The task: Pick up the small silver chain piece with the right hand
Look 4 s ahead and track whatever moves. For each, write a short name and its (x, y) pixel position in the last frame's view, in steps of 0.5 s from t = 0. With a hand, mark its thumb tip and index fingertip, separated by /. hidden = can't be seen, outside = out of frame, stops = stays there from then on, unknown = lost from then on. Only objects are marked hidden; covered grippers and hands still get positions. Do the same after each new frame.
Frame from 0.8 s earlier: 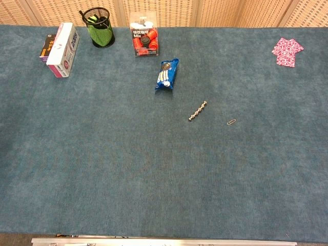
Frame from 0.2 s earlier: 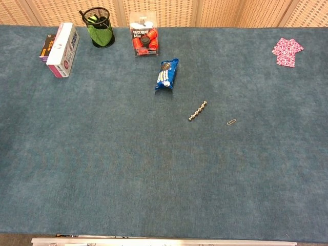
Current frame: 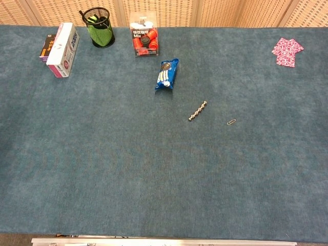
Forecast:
small silver chain piece: (198, 111) (198, 111) (198, 111) (198, 111) (198, 111) (198, 111) (198, 110) (199, 109) (211, 100)
right robot hand: outside (285, 90)/(288, 74) (231, 105)/(229, 96) (212, 114)/(204, 104) (200, 118)/(192, 110) (195, 119)/(188, 113) (193, 119)/(189, 115) (193, 117)/(190, 114) (203, 107)/(200, 103)

